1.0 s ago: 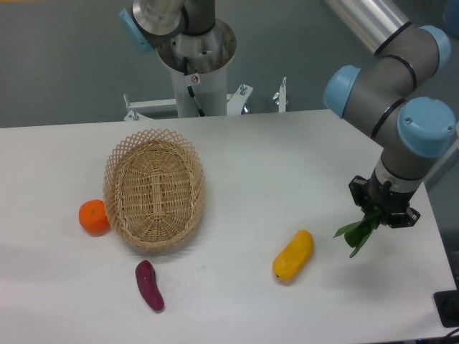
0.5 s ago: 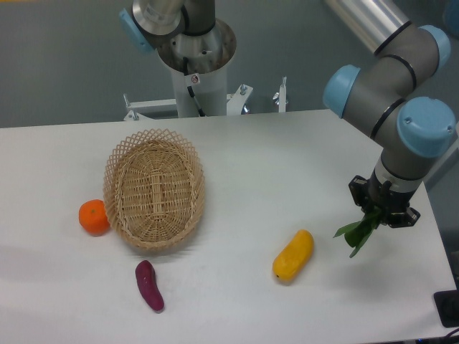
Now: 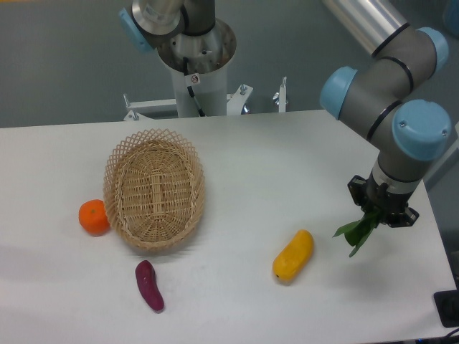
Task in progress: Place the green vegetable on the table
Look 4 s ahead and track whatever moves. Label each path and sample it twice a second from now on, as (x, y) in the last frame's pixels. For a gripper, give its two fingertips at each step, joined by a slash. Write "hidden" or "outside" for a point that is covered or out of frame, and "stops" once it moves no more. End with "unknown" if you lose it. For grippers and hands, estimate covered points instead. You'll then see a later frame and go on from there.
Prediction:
green bok choy: (374, 220) (335, 243) (282, 260) (252, 263) (236, 267) (241, 282) (246, 296) stops
gripper: (373, 220)/(372, 219) (331, 242)/(329, 241) (281, 260)/(279, 259) (254, 260)/(253, 259) (238, 267)/(227, 257) (251, 280)/(219, 254) (271, 272)/(237, 247) (346, 251)/(308, 226) (398, 237)/(357, 212)

